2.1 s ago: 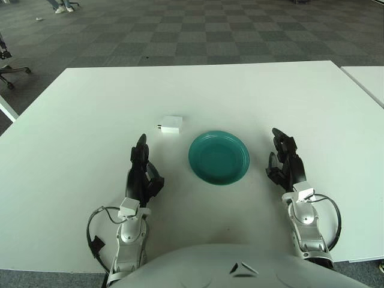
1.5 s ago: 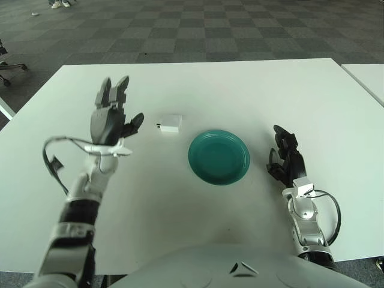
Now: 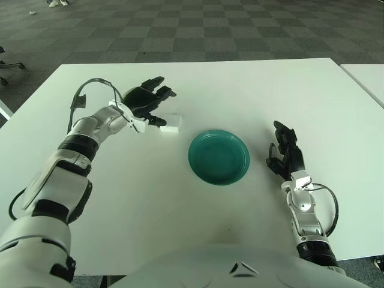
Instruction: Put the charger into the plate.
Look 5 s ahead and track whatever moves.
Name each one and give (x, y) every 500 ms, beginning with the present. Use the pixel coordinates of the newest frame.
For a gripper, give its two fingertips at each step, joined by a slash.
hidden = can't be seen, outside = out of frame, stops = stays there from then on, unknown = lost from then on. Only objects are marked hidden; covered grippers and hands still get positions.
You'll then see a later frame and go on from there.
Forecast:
white charger: (171, 124) (171, 124) (171, 124) (171, 124) (171, 124) (171, 124) (171, 124) (171, 122) (172, 120) (175, 114) (189, 108)
left robot hand: (166, 124)/(176, 95) (168, 126)/(177, 99) (172, 131)/(181, 105) (170, 134)/(179, 109) (173, 139)/(179, 114) (175, 138)/(179, 115) (178, 136)/(180, 116) (178, 132)/(179, 114) (175, 130)/(179, 111) (176, 125)/(183, 105) (187, 122)/(200, 99)

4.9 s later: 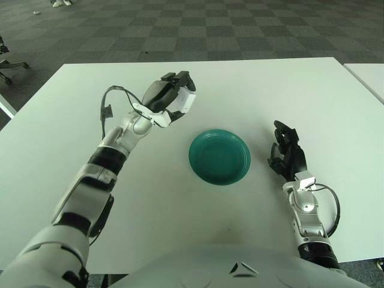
white charger: (184, 100) (209, 142) (216, 157) (222, 157) (227, 158) (233, 158) (238, 161) (235, 160) (230, 160) stops
left robot hand: (183, 113)/(194, 91) (202, 154)/(224, 134) (207, 169)/(232, 153) (213, 169)/(236, 150) (219, 169)/(240, 148) (226, 170)/(245, 145) (230, 164)/(252, 131) (226, 154)/(246, 115) (206, 135)/(214, 96) (176, 136)/(182, 103) (144, 143)/(150, 116)
right robot hand: (274, 143)/(275, 121) (274, 143)/(275, 122) (274, 144)/(274, 122) (274, 144)/(274, 122) (273, 144)/(273, 122) (273, 145)/(272, 122) (272, 147)/(271, 123) (268, 148)/(268, 124) (268, 145)/(268, 122) stops

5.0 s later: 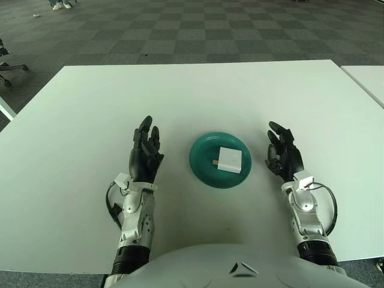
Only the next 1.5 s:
left robot hand: (144, 143)/(150, 116) (153, 155)/(156, 129) (158, 157)/(158, 130) (159, 156)/(160, 128)

